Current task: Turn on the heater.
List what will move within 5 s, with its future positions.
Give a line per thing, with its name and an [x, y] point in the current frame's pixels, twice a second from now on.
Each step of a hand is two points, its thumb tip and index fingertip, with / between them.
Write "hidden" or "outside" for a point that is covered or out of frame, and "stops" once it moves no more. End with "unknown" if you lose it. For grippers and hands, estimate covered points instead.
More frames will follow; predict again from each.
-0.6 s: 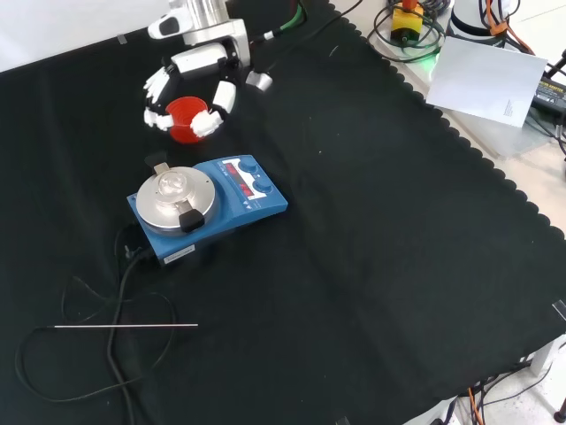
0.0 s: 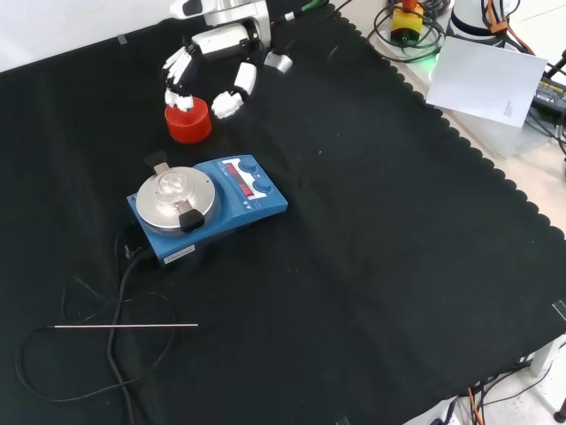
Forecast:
white and black robot hand: [221, 108]/[179, 103] [241, 101]/[197, 97] [260, 94]/[216, 92] [283, 109]/[242, 113] [294, 119]/[252, 129] [295, 121]/[251, 138] [296, 129]/[253, 153] [299, 135]/[257, 161] [302, 138]/[261, 168] [304, 142]/[263, 173] [304, 144]/[264, 176]

